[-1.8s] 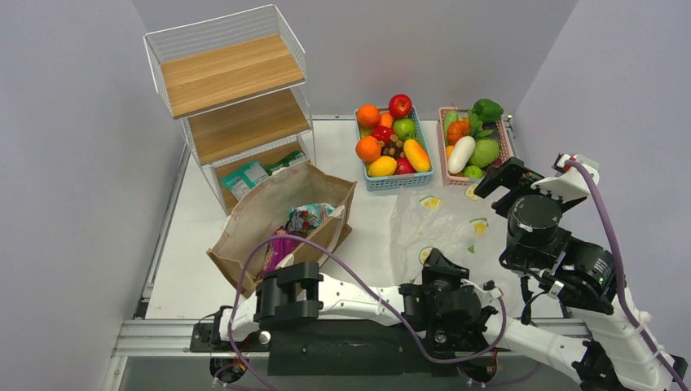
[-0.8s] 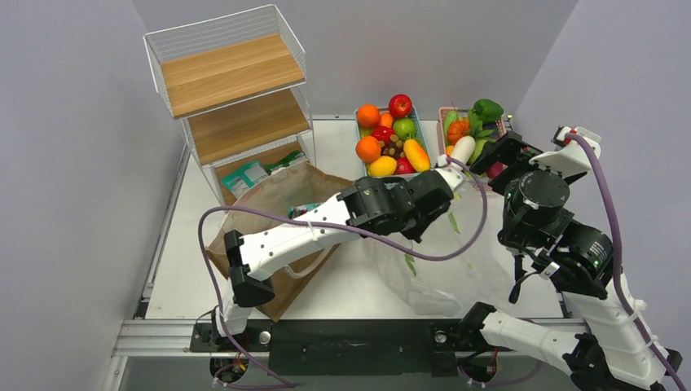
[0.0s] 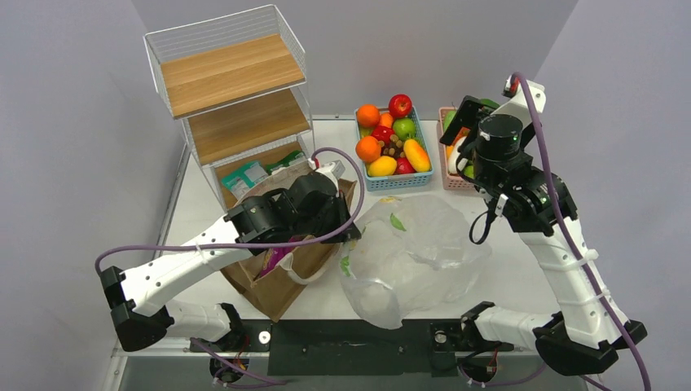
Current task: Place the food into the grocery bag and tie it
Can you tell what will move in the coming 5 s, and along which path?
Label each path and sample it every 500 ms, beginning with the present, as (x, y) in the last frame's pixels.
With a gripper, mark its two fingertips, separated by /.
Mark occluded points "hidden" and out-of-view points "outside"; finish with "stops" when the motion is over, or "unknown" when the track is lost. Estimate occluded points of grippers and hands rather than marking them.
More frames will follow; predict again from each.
translucent plastic bag with lemon print: (412, 257) (403, 258) (401, 259) (399, 260) (398, 259) (397, 258) (396, 258) (396, 259) (391, 258) stops
yellow-orange mango: (417, 156) (417, 156) (417, 156) (417, 156) (417, 156) (416, 156) (414, 151) (410, 139) (401, 143) (391, 188) (381, 232)
robot's left gripper: (358, 234)/(360, 234) (354, 237)/(357, 236) (352, 241)/(355, 241) (352, 243)/(355, 242) (352, 242)/(354, 242) (351, 243)/(353, 243) (349, 244)/(351, 244) (349, 246)/(351, 246) (344, 242)/(346, 242) (341, 237)/(343, 237) (346, 235)/(348, 234)
robot's right gripper: (456, 121)/(495, 136) (432, 125)/(467, 135) (417, 133)/(448, 136) (409, 143)/(438, 141) (404, 155)/(430, 152) (404, 159)/(428, 155) (406, 158)/(425, 155) (398, 127)/(419, 126) (390, 145)/(411, 142) (388, 192)/(403, 182) (364, 245)/(375, 232)

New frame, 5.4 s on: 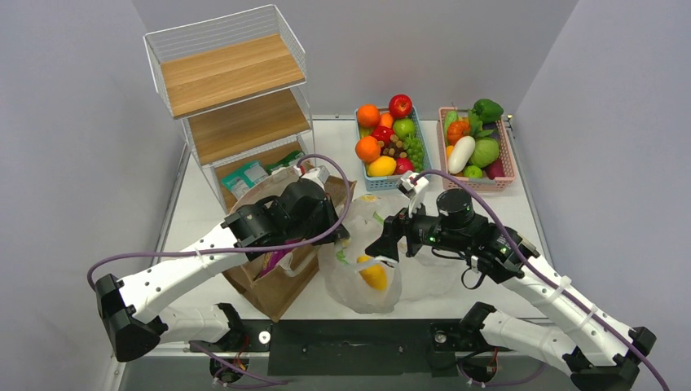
round orange: (368, 149) (368, 149) (368, 149) (368, 149) (368, 149) (368, 149) (367, 149) (367, 145) (371, 145) (381, 162) (377, 216)
robot's left gripper: (346, 234)/(348, 234) (345, 238)/(347, 238) (347, 244)/(349, 243) (347, 246)/(349, 246) (347, 248)/(350, 247) (349, 248)/(351, 248) (349, 248)/(351, 248) (349, 248)/(351, 248) (352, 248)/(354, 248) (355, 245)/(357, 245) (354, 241)/(357, 241)
robot's right gripper: (366, 250)/(386, 230) (366, 217)/(393, 198) (374, 159)/(407, 156) (367, 145)/(398, 148) (364, 140)/(391, 149) (359, 145)/(385, 155) (361, 145)/(381, 153) (359, 143)/(376, 151) (368, 131)/(386, 139) (376, 159)/(396, 162) (371, 219)/(390, 214)

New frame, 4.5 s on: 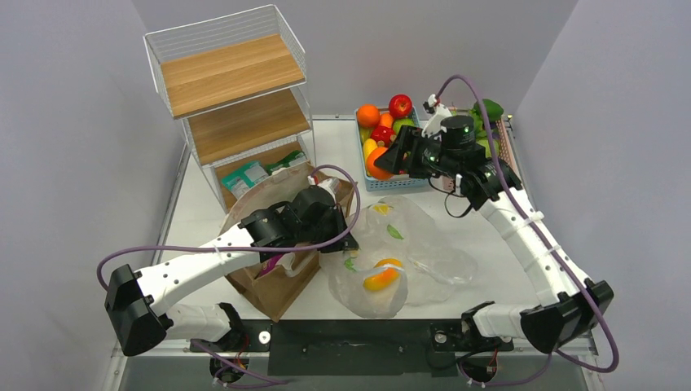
translucent plastic bag with lemon print: (395, 257) (392, 257) (390, 257) (391, 256) (392, 251) (392, 240) (392, 230) (391, 227) (393, 229) (398, 234) (400, 235)
yellow-orange mango: (383, 275) (382, 275) (383, 273) (388, 275) (394, 275) (395, 268) (396, 261) stops
round orange: (382, 163) (377, 220) (376, 257) (369, 275) (363, 268) (366, 259) (369, 250) stops
robot's left gripper: (355, 245)/(357, 245) (354, 241)/(357, 241) (354, 239)/(356, 238) (354, 238)/(356, 238) (357, 230)/(359, 230) (369, 209)/(371, 209) (374, 201)/(376, 200) (375, 197)/(377, 196) (370, 187)/(380, 186) (361, 163)/(381, 163) (372, 218)/(391, 234)
robot's right gripper: (377, 163)/(396, 166) (371, 223)/(390, 217) (372, 252)/(392, 241) (371, 251)/(401, 234) (399, 247)/(435, 233) (413, 261)/(448, 249) (409, 265)/(436, 254) (415, 263)/(421, 260) (413, 255)/(415, 254) (416, 246)/(418, 245) (413, 239)/(415, 239)

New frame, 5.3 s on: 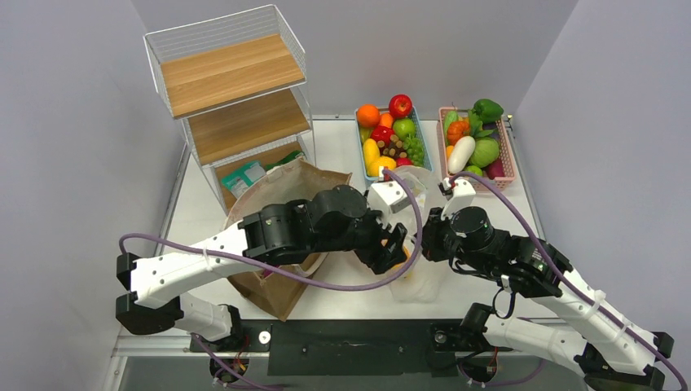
translucent plastic bag with lemon print: (399, 234) (397, 234) (395, 234) (396, 238) (397, 243) (395, 244) (394, 247) (391, 247) (392, 248) (390, 243) (390, 242)
yellow-orange mango: (398, 257) (398, 257) (399, 259) (400, 261) (400, 264) (400, 268) stops
round orange: (370, 246) (370, 246) (371, 248) (373, 254) (374, 261) stops
robot's left gripper: (390, 236)/(406, 257) (411, 252)/(425, 273) (414, 255)/(416, 257) (396, 225)/(398, 227) (387, 216)/(389, 218) (379, 210)/(381, 211) (380, 217)/(381, 219) (372, 210)/(373, 211) (370, 210)/(371, 212) (363, 202)/(364, 203) (364, 200)/(365, 201)
robot's right gripper: (412, 238)/(415, 238) (413, 238)/(415, 237) (414, 233)/(416, 232) (416, 218)/(418, 217) (403, 209)/(411, 206) (396, 207)/(410, 200) (381, 209)/(396, 200) (414, 229)/(442, 215) (395, 254)/(421, 230) (393, 256)/(412, 232) (397, 269)/(407, 254)

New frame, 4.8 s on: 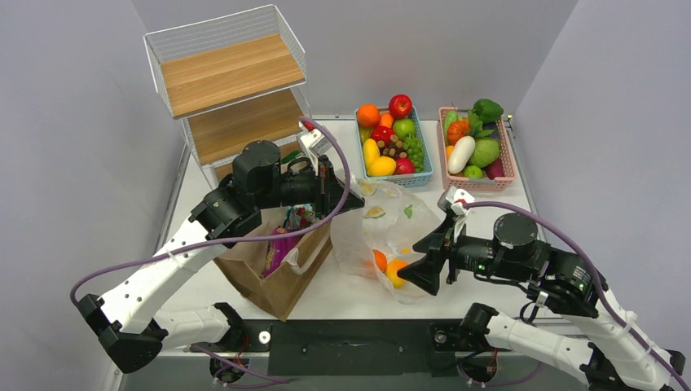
robot's left gripper: (364, 200)/(365, 202) (365, 200)/(366, 201) (363, 199)/(364, 200) (359, 197)/(363, 203) (342, 202)/(350, 212) (321, 179)/(332, 190) (341, 166)/(351, 176) (359, 171)/(367, 182) (368, 177)/(375, 192) (374, 191)/(379, 213) (381, 193)/(383, 217)
robot's right gripper: (397, 270)/(411, 247) (395, 258)/(398, 254) (394, 269)/(405, 250) (398, 247)/(399, 245) (386, 227)/(388, 225) (382, 215)/(384, 213) (380, 211)/(382, 209) (387, 211)/(388, 209) (389, 212)/(390, 210) (392, 212)/(393, 211) (395, 214)/(396, 212)

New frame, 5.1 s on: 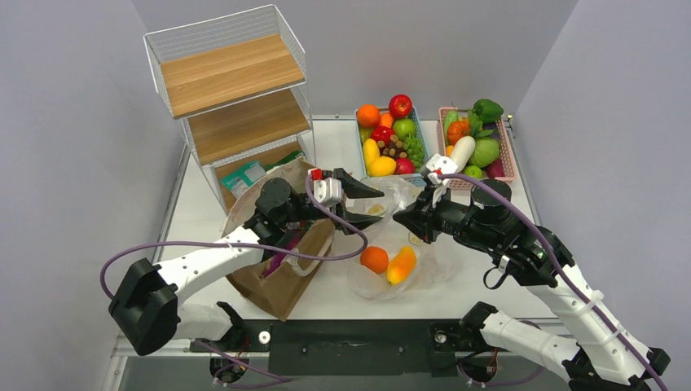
translucent plastic bag with lemon print: (399, 241) (399, 241) (400, 240) (400, 241) (400, 243) (399, 245) (397, 246) (395, 247) (390, 251) (386, 256) (385, 256)
yellow-orange mango: (402, 265) (402, 265) (402, 265) (400, 266) (398, 268) (396, 271) (396, 276) (396, 280) (384, 280) (373, 281) (370, 280)
round orange: (374, 259) (375, 259) (375, 259) (376, 259) (376, 259) (376, 259) (376, 259) (377, 260) (383, 267) (390, 274) (396, 276)
robot's left gripper: (384, 194)/(386, 217) (390, 191)/(392, 213) (395, 187)/(398, 209) (401, 194)/(402, 199) (403, 197)/(404, 199) (402, 197)/(403, 199) (401, 196)/(401, 199) (400, 194)/(400, 197) (399, 191)/(399, 194) stops
robot's right gripper: (394, 215)/(395, 214) (391, 218)/(392, 216) (390, 218)/(391, 216) (390, 218)/(391, 216) (392, 220)/(410, 201) (418, 199)/(431, 191) (398, 220)/(403, 215) (383, 223)/(387, 217) (374, 222)/(381, 210) (363, 224)/(372, 211) (361, 215)/(371, 207)

